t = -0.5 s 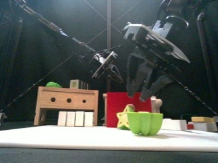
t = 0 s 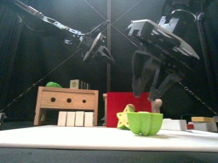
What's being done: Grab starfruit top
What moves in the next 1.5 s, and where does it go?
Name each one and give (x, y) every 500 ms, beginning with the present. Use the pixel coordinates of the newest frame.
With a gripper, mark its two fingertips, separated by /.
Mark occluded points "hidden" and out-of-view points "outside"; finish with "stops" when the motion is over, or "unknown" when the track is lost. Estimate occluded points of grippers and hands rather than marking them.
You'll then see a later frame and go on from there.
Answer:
left gripper: (113, 63)/(114, 62) (91, 63)/(92, 61) (79, 63)/(80, 61) (77, 64)/(78, 62)
right gripper: (136, 97)/(151, 100) (120, 107)/(145, 111) (113, 120)/(146, 122) (117, 125)/(143, 124)

